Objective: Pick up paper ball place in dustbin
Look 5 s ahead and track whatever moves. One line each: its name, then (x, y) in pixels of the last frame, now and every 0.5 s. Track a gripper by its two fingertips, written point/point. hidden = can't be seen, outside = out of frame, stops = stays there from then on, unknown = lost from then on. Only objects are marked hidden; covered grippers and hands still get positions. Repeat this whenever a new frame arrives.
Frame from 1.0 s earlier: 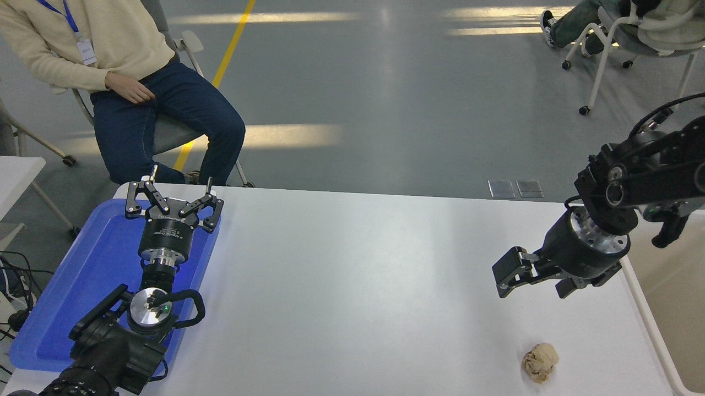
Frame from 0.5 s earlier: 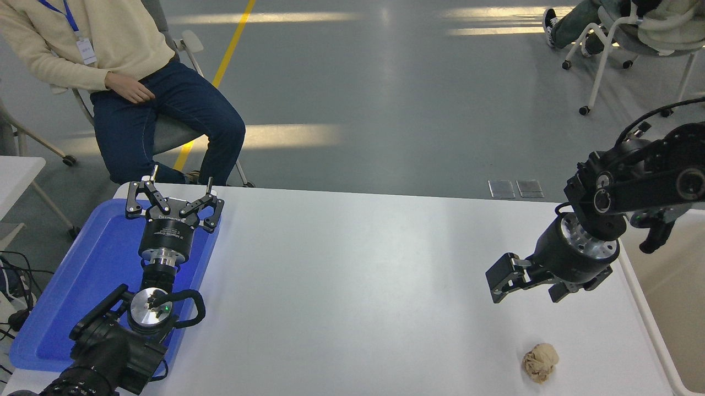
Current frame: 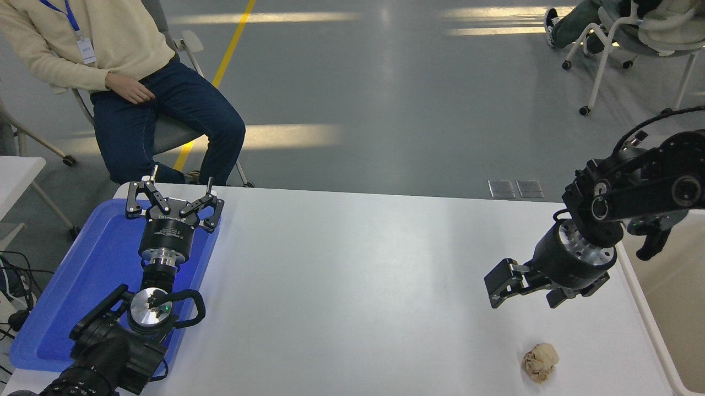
crumpled brown paper ball: (540, 362) (540, 362) (540, 362) (540, 362) (540, 364) (540, 365) (542, 366) (550, 348) (571, 297) (598, 266) (632, 261)
robot's right gripper: (495, 301)/(549, 301) (515, 301)/(568, 301) (549, 330)/(600, 326) (552, 351)/(600, 348) (531, 351)/(576, 350) (529, 352)/(563, 352) (541, 355)/(544, 355) (550, 339)/(550, 339) (571, 286)/(572, 286) (600, 251)/(602, 250) (610, 246)/(617, 246)

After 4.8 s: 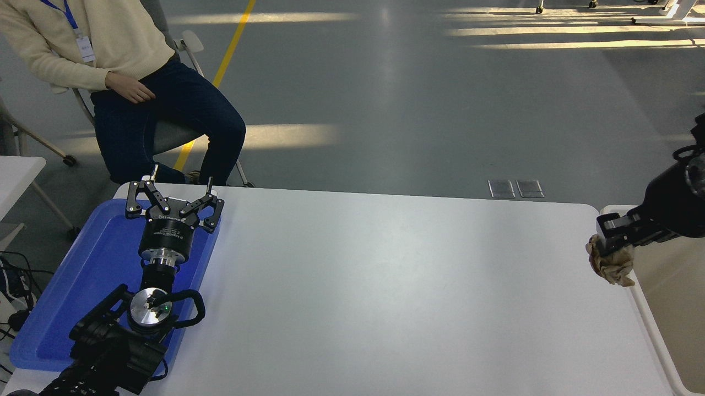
crumpled brown paper ball: (611, 260) (668, 263) (701, 265) hidden hidden (696, 290) hidden hidden hidden hidden hidden
robot's right gripper: (608, 246)/(613, 246) (646, 249)/(654, 248) outside outside outside (676, 286)/outside (661, 290)/outside (636, 235)/(686, 248) (584, 157)/(598, 194) (528, 110)/(504, 151) (486, 136)/(452, 170)

